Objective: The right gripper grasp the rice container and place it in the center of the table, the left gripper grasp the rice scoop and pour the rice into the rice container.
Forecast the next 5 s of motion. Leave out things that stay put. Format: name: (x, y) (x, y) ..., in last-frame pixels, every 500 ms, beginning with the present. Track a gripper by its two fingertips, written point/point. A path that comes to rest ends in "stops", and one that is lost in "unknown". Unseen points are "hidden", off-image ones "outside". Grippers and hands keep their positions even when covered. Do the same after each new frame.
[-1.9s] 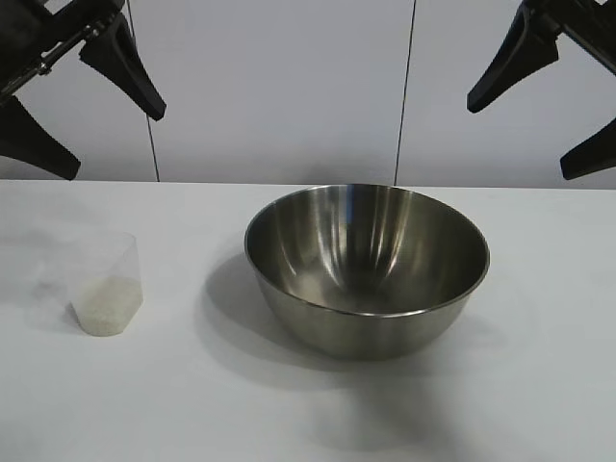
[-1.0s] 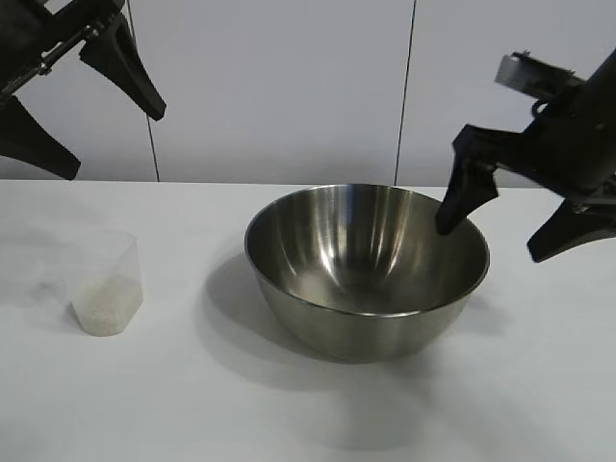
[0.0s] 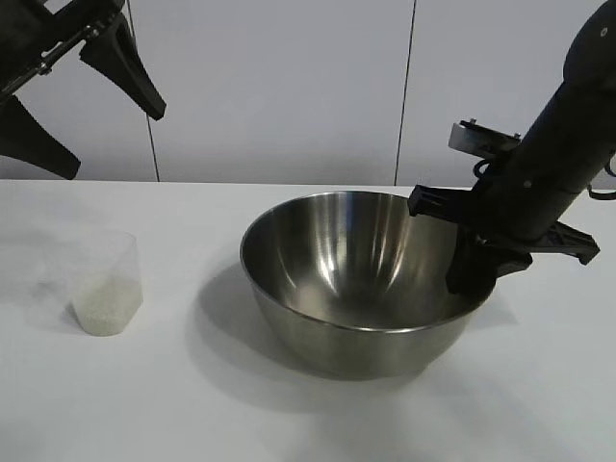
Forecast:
stainless steel bowl: (367, 283) (380, 222) (307, 274) (276, 303) (280, 312) stops
robot's right gripper: (457, 292)/(458, 293) (471, 239)/(472, 240) (388, 267)/(389, 267) (372, 288)/(373, 288) (349, 272)/(399, 275) outside outside outside stops

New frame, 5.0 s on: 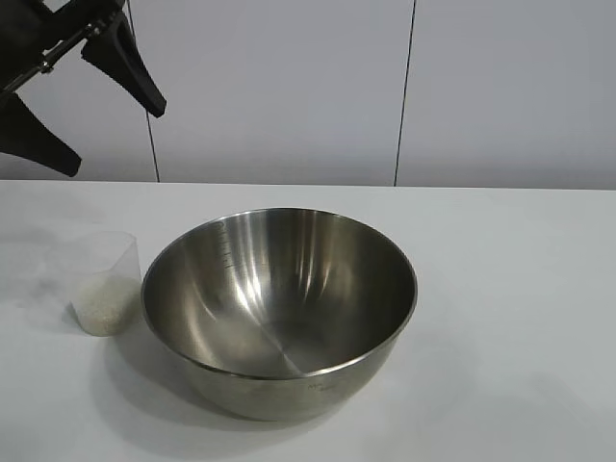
robot's left gripper: (89, 171)/(145, 134) (94, 167)/(149, 128) (62, 5)/outside outside/(38, 85) outside/(8, 221) outside/(37, 337) (8, 315)/(54, 326) (3, 314)/(44, 327) (22, 300)/(62, 313) (43, 282)/(81, 295) (67, 269)/(87, 277)

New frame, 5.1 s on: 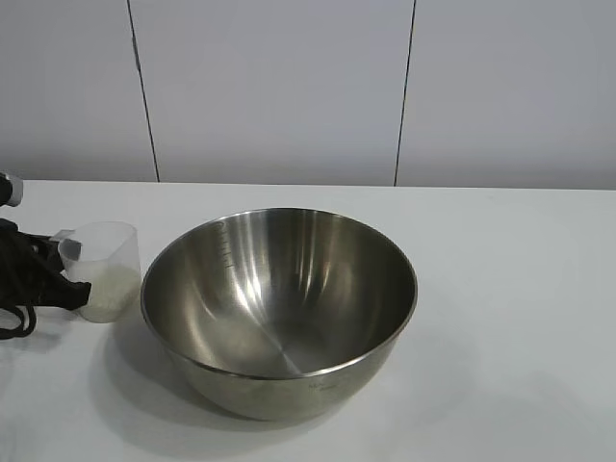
clear plastic measuring cup: (102, 269) (107, 227) (151, 149) (212, 174) (257, 190) (253, 182) (271, 174) (295, 181) (354, 185) hidden (83, 159)
white rice: (107, 293) (109, 250) (152, 170) (217, 198) (265, 234) (264, 293) (274, 330) (275, 340) stops
robot's left gripper: (77, 272)/(82, 274) (94, 222)/(95, 222) (164, 95)/(164, 96) (273, 136)/(273, 136) (303, 149)/(302, 150) (309, 162)/(309, 162) (338, 140)/(338, 141) (353, 144)/(353, 145) (371, 119)/(371, 120) (164, 19)/(164, 19) (58, 147)/(58, 147)

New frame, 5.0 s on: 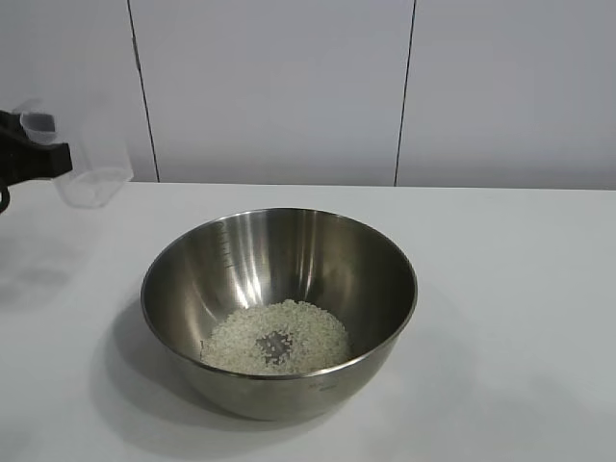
clear plastic measuring cup: (81, 152) (101, 234) (108, 273) (115, 283) (118, 286) stops
robot's left gripper: (57, 139)/(57, 139) (81, 232)/(81, 232) (89, 271)/(90, 271) (80, 276)/(98, 278) (43, 330)/(82, 341) outside/(40, 342) outside/(4, 210) outside outside stops

